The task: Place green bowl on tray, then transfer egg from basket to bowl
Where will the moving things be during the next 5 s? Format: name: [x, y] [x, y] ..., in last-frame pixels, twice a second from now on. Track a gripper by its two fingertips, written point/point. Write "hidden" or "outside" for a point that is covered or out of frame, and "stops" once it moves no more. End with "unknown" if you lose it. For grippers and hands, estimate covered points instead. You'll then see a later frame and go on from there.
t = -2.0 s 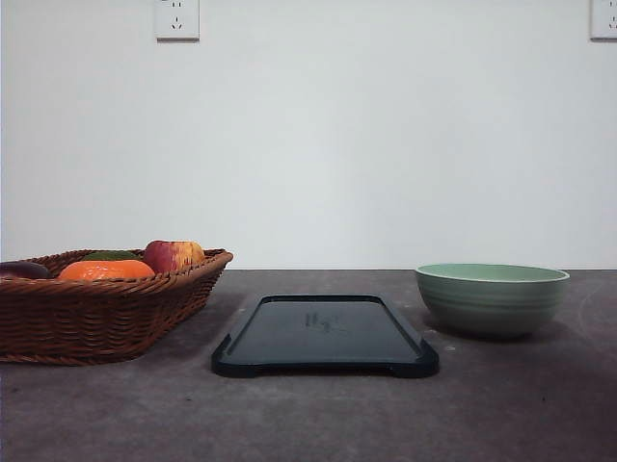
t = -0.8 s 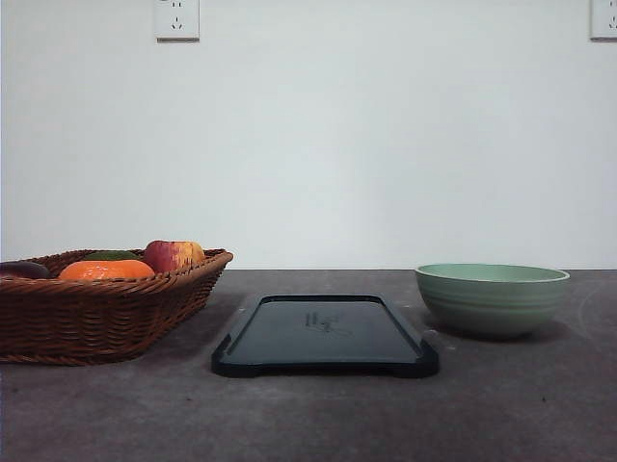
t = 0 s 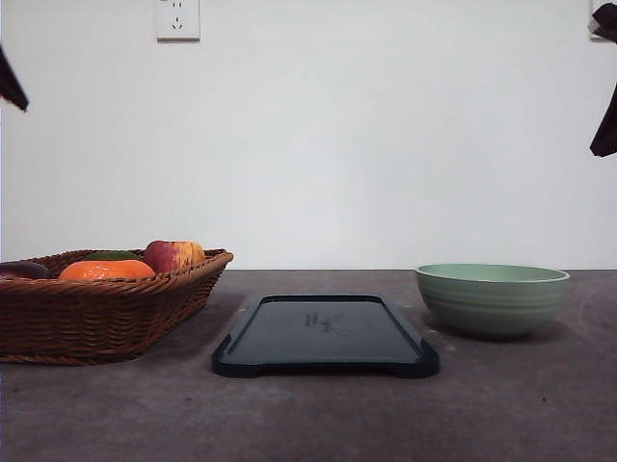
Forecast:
green bowl: [492, 299] [492, 299] [492, 299] [492, 299] [496, 298] [492, 242] [362, 194] [318, 268] [323, 282] [314, 293] [314, 293]
robot's right gripper: [585, 152]/[598, 156] [580, 157]/outside [567, 158]/[613, 173] [544, 246]/[580, 255] [558, 294]/[561, 295] [561, 247]/[561, 247] [410, 178]/[410, 178] [365, 257]/[365, 257] [369, 268]/[369, 268] [356, 275]/[377, 279] [347, 214]/[368, 218]

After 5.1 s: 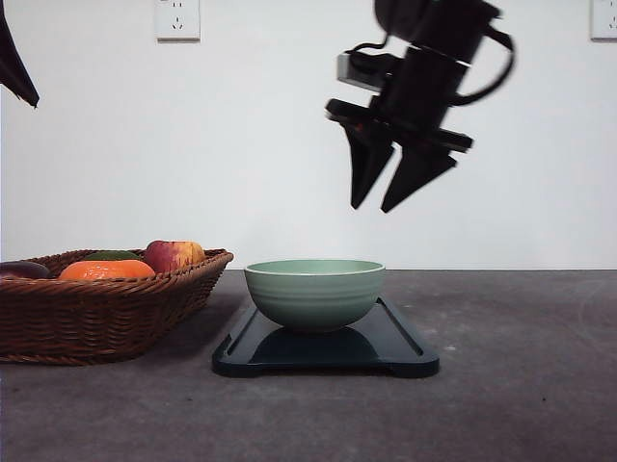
brown egg: hidden hidden hidden hidden hidden hidden hidden hidden [94, 268] [169, 131] [293, 105]
robot's left gripper: outside/[27, 103] outside/[26, 105] outside/[3, 123] [1, 124]/[39, 115] [82, 223]/[114, 222] [104, 273]/[134, 276] [99, 303]/[129, 306] [106, 304]/[122, 306] [100, 287]/[116, 289] [170, 143]/[185, 138] [296, 104]/[311, 95]
robot's right gripper: [354, 211]/[375, 214] [436, 201]/[459, 206] [502, 190]/[527, 195] [502, 189]/[527, 193] [501, 188]/[526, 192] stops

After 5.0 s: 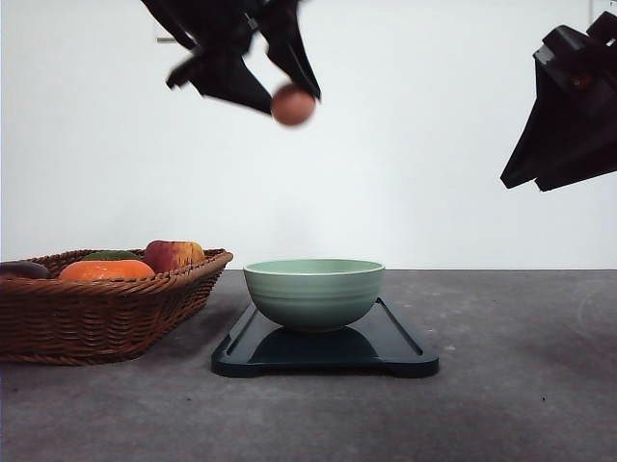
brown egg: [293, 105] [319, 213] [318, 265] [316, 276] [314, 280] hidden hidden hidden hidden hidden hidden
robot's left gripper: [296, 104]/[311, 95] [324, 223]/[341, 220] [326, 273]/[342, 271] [326, 284]/[342, 282] [324, 287]/[341, 286] [314, 303]/[343, 302] [313, 272]/[353, 268] [293, 198]/[331, 192] [190, 164]/[228, 155] [43, 164]/[85, 155] [24, 167]/[27, 167]
robot's right gripper: [498, 184]/[523, 188] [498, 184]/[523, 188] [498, 184]/[523, 188] [498, 184]/[523, 188] [497, 182]/[522, 186] [497, 182]/[522, 186] [497, 182]/[522, 186] [497, 182]/[522, 186] [498, 183]/[522, 187] [499, 185]/[524, 189] [510, 187]/[513, 187]

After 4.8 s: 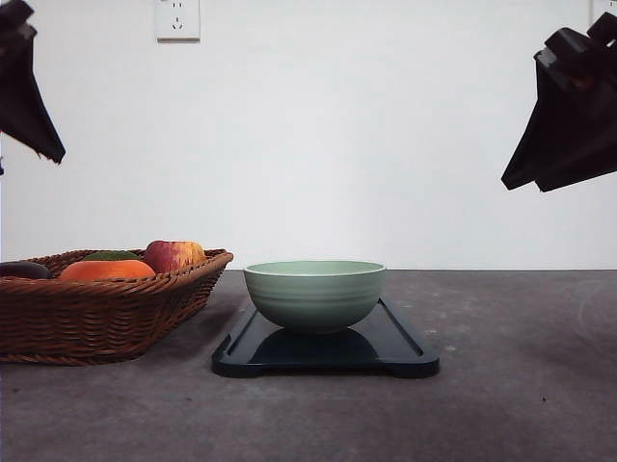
robot's left gripper: [8, 169]/[52, 160] [23, 171]/[23, 171] [5, 155]/[5, 155] outside outside stops
robot's right gripper: [499, 185]/[524, 189] [503, 181]/[504, 181] [503, 181]/[504, 181] [503, 180]/[504, 181] [502, 180]/[504, 180] [502, 179]/[503, 179] [542, 167]/[543, 167] outside outside stops

